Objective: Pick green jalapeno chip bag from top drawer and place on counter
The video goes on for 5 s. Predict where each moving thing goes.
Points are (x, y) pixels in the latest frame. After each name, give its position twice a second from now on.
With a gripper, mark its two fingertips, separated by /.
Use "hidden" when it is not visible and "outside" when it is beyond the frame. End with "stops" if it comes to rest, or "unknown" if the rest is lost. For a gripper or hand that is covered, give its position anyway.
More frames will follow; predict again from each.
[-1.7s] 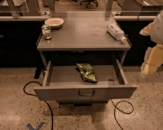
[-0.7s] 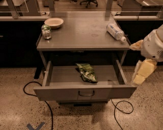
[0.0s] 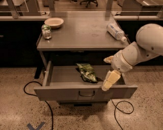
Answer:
robot gripper: (104, 90)/(104, 60) (103, 90)/(103, 61) (100, 88)/(103, 60) (97, 83)/(102, 58) (94, 79)/(101, 55) (91, 78)/(98, 58) (89, 82)/(95, 62) (86, 86)/(91, 68) (86, 86)/(90, 70) (85, 85)/(89, 72) (85, 83)/(88, 75)

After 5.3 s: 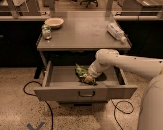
green jalapeno chip bag: (86, 74) (86, 72) (86, 66) (85, 58) (85, 52) (84, 42) (83, 27) (84, 19) (83, 27) (81, 32) (81, 32)
robot gripper: (86, 82)/(87, 77) (86, 79)/(87, 76) (87, 73)/(88, 70) (87, 66)/(88, 63) (87, 59)/(88, 57) (86, 50)/(87, 48) (86, 36)/(86, 33) (86, 27)/(87, 24) (85, 32)/(86, 30) (84, 38)/(85, 34) (84, 38)/(85, 33)

